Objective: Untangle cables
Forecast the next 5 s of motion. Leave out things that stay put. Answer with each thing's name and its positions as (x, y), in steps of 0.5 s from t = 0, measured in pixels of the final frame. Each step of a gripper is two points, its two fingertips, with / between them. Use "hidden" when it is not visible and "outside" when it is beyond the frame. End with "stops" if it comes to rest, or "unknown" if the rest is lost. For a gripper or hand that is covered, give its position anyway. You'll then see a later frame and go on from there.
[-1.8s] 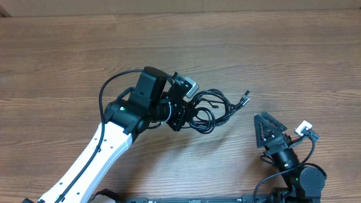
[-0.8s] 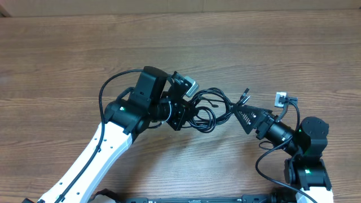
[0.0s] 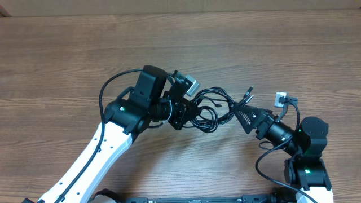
tangled black cable bundle: (217, 109) (207, 106) (197, 103) stops
robot's left gripper: (200, 111)/(200, 111) (188, 104)/(188, 105) (176, 106)/(176, 106) (176, 106)/(176, 106) (176, 106)/(176, 106) (177, 105)/(177, 105) (178, 108)/(178, 108) stops

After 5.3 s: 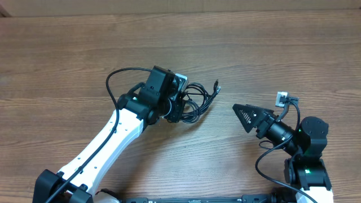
tangled black cable bundle: (195, 103) (210, 105) (216, 95) (226, 101) (235, 110) (237, 113) (234, 115) (219, 119) (217, 121) (221, 122) (225, 123)
robot's left gripper: (180, 106)/(180, 106) (195, 109)/(195, 109) (200, 97)/(200, 97) (213, 104)/(213, 104) (202, 101)/(216, 109) (219, 122)/(223, 142) (222, 119)/(225, 131) (215, 114)/(215, 115) (211, 110)/(212, 110) (223, 116)/(223, 116) (224, 115)/(224, 115)
robot's right gripper: (234, 107)/(244, 106) (235, 106)/(245, 105) (232, 113)/(236, 112) (235, 108)/(236, 109) (237, 110)/(237, 110) (236, 113)/(236, 113) (233, 115)/(233, 115) (237, 110)/(235, 119) (236, 111)/(238, 119) stops

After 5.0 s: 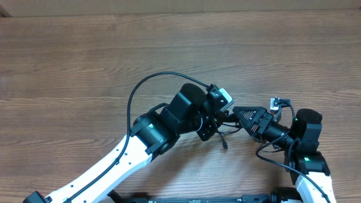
tangled black cable bundle: (225, 123) (226, 123) (217, 125) (204, 118) (198, 114) (200, 114) (203, 114) (206, 122) (209, 131) (221, 120) (244, 146)
robot's left gripper: (224, 115)/(224, 115) (224, 114)/(225, 114) (214, 116)/(214, 116) (197, 107)/(197, 107) (193, 104)/(193, 104) (195, 104)/(195, 104) (198, 104)/(198, 104) (208, 123)/(209, 123) (217, 112)/(217, 113) (202, 76)/(202, 77) (163, 72)/(163, 72)
robot's right gripper: (234, 110)/(240, 120) (234, 110)/(240, 120) (234, 110)/(240, 120) (234, 110)/(240, 120) (234, 110)/(240, 119) (234, 111)/(240, 119) (232, 116)/(241, 127) (221, 132)/(235, 125) (225, 135)/(225, 135) (238, 126)/(238, 127) (238, 114)/(238, 114)

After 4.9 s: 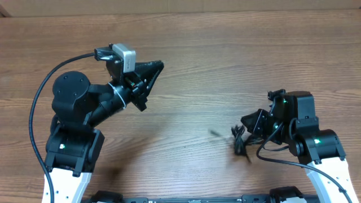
tangled black cable bundle: (243, 141) (251, 165) (251, 165) (250, 166) (243, 159) (230, 138) (217, 117) (226, 113) (233, 109) (218, 106) (201, 105)
robot's left gripper: (162, 65)/(162, 65) (170, 100)/(183, 106) (219, 134)/(233, 149) (224, 153)/(251, 159) (244, 162)/(244, 162) (209, 118)/(209, 118) (207, 104)/(208, 104) (234, 115)/(234, 115) (224, 104)/(224, 105) (181, 88)/(181, 88) (162, 93)/(162, 93)
robot's right gripper: (242, 120)/(242, 120) (229, 112)/(247, 121) (262, 107)/(278, 131) (267, 106)/(280, 131) (264, 110)/(278, 134) (236, 111)/(246, 125) (236, 105)/(240, 126) (242, 103)/(244, 114) (244, 111)/(244, 111) (240, 113)/(240, 113) (239, 113)/(239, 113)

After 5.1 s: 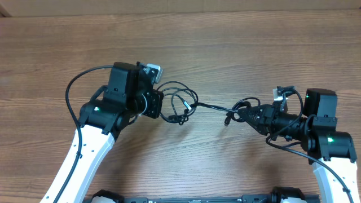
tangled black cable bundle: (197, 105) (228, 120) (230, 122) (228, 122) (228, 122) (228, 122) (228, 122) (225, 120) (223, 120) (222, 116) (224, 126)
robot's left gripper: (162, 96)/(162, 96) (137, 91)/(164, 98) (186, 97)/(198, 112) (198, 96)/(215, 118) (200, 99)/(215, 127) (200, 99)/(214, 127) (198, 98)/(212, 124) (202, 93)/(214, 123) (214, 99)/(222, 129) (222, 105)/(222, 105) (212, 97)/(212, 97)
robot's right gripper: (239, 113)/(239, 113) (240, 113)/(240, 113) (241, 113)/(241, 113) (241, 113)/(241, 113) (241, 113)/(241, 113) (241, 113)/(241, 113) (241, 113)/(241, 113) (239, 110)/(239, 111) (235, 114)/(235, 114) (236, 114)/(236, 114) (250, 124)/(250, 124)

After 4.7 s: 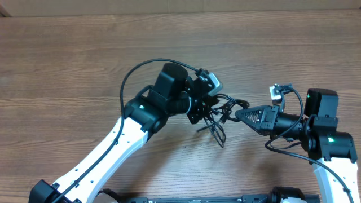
tangled black cable bundle: (222, 115) (225, 131) (228, 144) stops
robot's left gripper: (218, 100)/(218, 101) (212, 98)/(212, 98) (201, 95)/(201, 95) (199, 100)/(199, 100) (191, 97)/(191, 97) (194, 109)/(196, 111) (209, 113)/(210, 113) (211, 110)/(211, 111) (209, 112)/(209, 112) (208, 130)/(221, 138) (201, 147)/(222, 138)
robot's right gripper: (237, 115)/(237, 115) (250, 125)/(250, 125) (256, 126)/(256, 126) (252, 125)/(254, 127) (248, 117)/(257, 124) (246, 112)/(264, 125) (246, 112)/(264, 127) (244, 112)/(263, 129) (245, 105)/(263, 120) (255, 106)/(273, 125) (260, 106)/(278, 127)

